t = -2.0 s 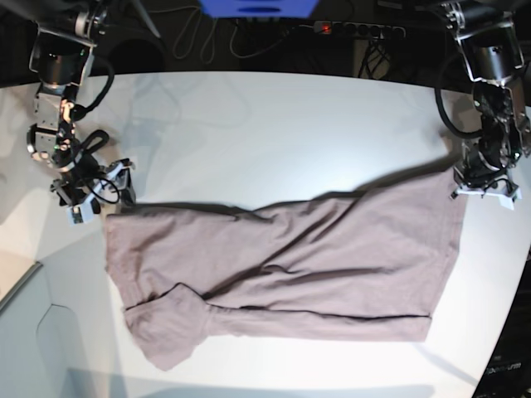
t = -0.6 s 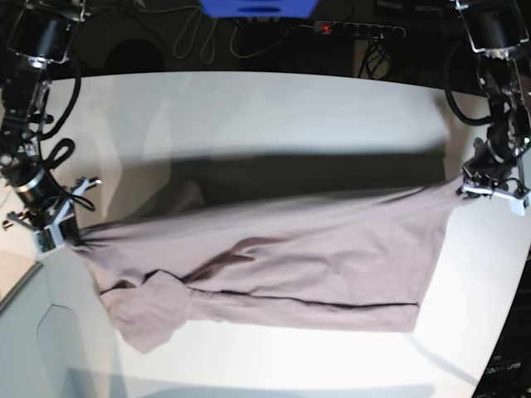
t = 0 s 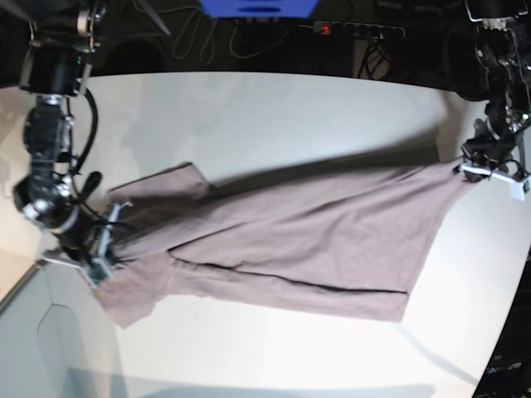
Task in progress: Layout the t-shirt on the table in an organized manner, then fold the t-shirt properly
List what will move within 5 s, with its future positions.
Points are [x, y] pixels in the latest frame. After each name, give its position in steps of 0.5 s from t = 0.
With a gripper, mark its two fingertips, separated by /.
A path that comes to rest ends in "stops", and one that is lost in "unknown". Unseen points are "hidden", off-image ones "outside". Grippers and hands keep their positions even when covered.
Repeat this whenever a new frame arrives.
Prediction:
robot's right gripper: [107, 260]/[104, 262] [150, 275]/[131, 289] [119, 223]/[95, 236] [132, 204]/[109, 215] [129, 200]/[128, 200] [88, 198]/[87, 198] [83, 191]/[72, 195] [91, 201]/[65, 206] [112, 188]/[87, 191] [127, 190]/[102, 193] [128, 187]/[103, 190]

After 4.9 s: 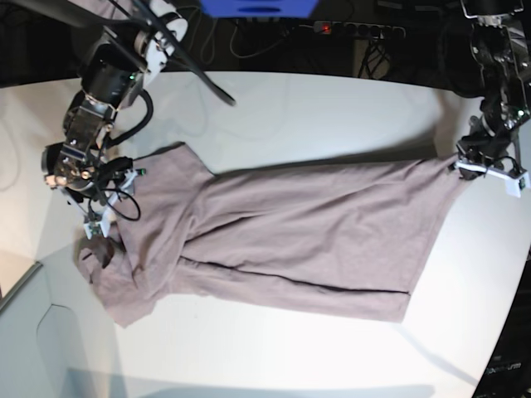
mauve t-shirt: [270, 231] [261, 231] [253, 222] [255, 205] [256, 202] [256, 201] [257, 199] [257, 199] [258, 238] [253, 306] [241, 353]
robot's left gripper: [469, 174]/[468, 175] [469, 174]/[468, 174] [464, 172]/[463, 173] [441, 141]/[440, 142] [443, 142]/[442, 142] [440, 130]/[439, 131] [440, 130]/[439, 131] [439, 135]/[438, 136] [441, 176]/[440, 177] [449, 367]/[448, 367] outside
robot's right gripper: [127, 189]/[102, 192] [110, 177]/[109, 178] [57, 157]/[55, 157] [90, 127]/[88, 127] [89, 129]/[88, 130] [89, 130]/[88, 130] [89, 130]/[88, 130] [88, 136]/[87, 136] [80, 203]/[79, 203] outside outside

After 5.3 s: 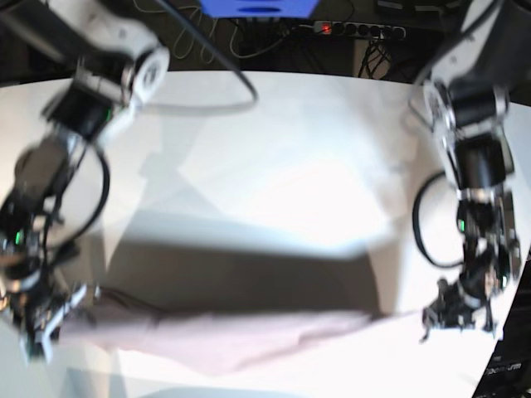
mauve t-shirt: [236, 336] [251, 262] [251, 231] [257, 213] [257, 209] [255, 219] [255, 236] [262, 240] [267, 241] stops
robot's left gripper: [433, 332]/[432, 332] [454, 216]/[453, 217] [447, 156]/[446, 157] [466, 129]/[466, 130] [465, 122]/[464, 123] [468, 147]/[467, 148] [477, 192]/[477, 193] [464, 223]/[463, 224] [471, 231]/[471, 232] [466, 222]/[465, 223] [458, 235]/[454, 243]
robot's right gripper: [52, 343]/[50, 343] [65, 195]/[64, 195] [73, 133]/[72, 134] [81, 112]/[79, 112] [66, 107]/[65, 107] [68, 130]/[67, 130] [76, 192]/[75, 192] [104, 229]/[103, 229] [112, 258]/[111, 258] [140, 254]/[139, 255] [150, 250]/[135, 255]

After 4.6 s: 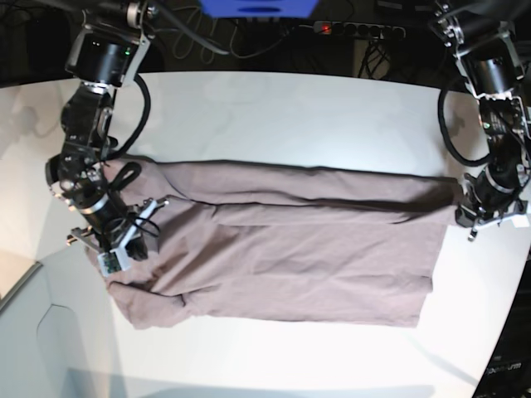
robot's left gripper: [464, 223]/[464, 224] [457, 235]/[453, 243] [471, 202]/[468, 210] [459, 187]/[456, 195] [453, 191]/[453, 192] [453, 190]/[453, 190] [461, 185]/[460, 186] stops
robot's right gripper: [143, 255]/[142, 255] [151, 248]/[133, 254] [121, 245]/[97, 251] [118, 196]/[95, 203] [105, 176]/[80, 179] [106, 167]/[91, 169] [90, 184]/[89, 185] [88, 209]/[86, 209] [83, 221]/[63, 223] [134, 254]/[110, 260] [151, 257]/[128, 264]

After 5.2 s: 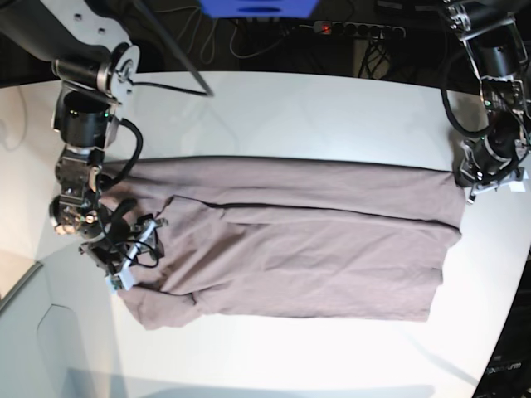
mauve t-shirt: [273, 239] [273, 239] [273, 240] [273, 240] [273, 240] [273, 240] [273, 240] [273, 240] [261, 209] [264, 185] [262, 178]
robot's left gripper: [463, 182]/[463, 183] [463, 182]/[463, 183] [463, 182]/[463, 183] [462, 180]/[462, 181] [462, 180]/[462, 181] [462, 180]/[461, 181] [462, 180]/[461, 181] [461, 180]/[461, 180] [463, 154]/[462, 155] [467, 125]/[467, 126] [471, 132]/[471, 133]
robot's right gripper: [160, 253]/[138, 260] [155, 249]/[148, 251] [144, 280]/[143, 280] [149, 289]/[147, 289] [126, 280]/[102, 283] [84, 210]/[60, 212] [103, 184]/[79, 185] [98, 180]/[95, 180] [79, 140]/[76, 141] [76, 116]/[72, 117] [74, 111]/[71, 112]

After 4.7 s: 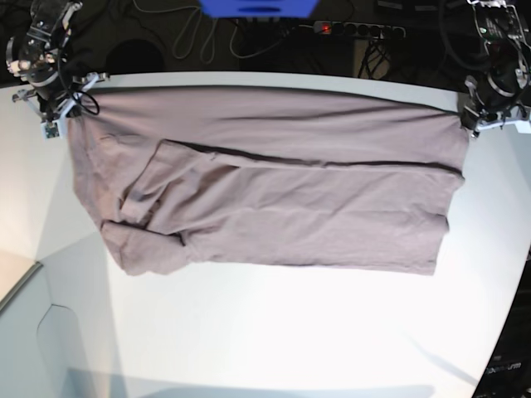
robot's left gripper: [471, 125]/[470, 125] [474, 131]/[471, 137] [479, 142]/[477, 148] [491, 145]/[486, 164] [493, 207]/[487, 227] [466, 246]/[454, 264] [446, 259]/[428, 273] [440, 245]/[420, 254] [432, 248]/[431, 248] stops
robot's right gripper: [76, 112]/[73, 113] [73, 111]/[70, 112] [74, 111]/[70, 112] [71, 122]/[50, 125] [85, 212]/[57, 215] [108, 254]/[84, 253] [119, 244]/[96, 243] [119, 238]/[96, 237] [120, 238]/[97, 237] [115, 235]/[114, 235] [105, 241]/[98, 241]

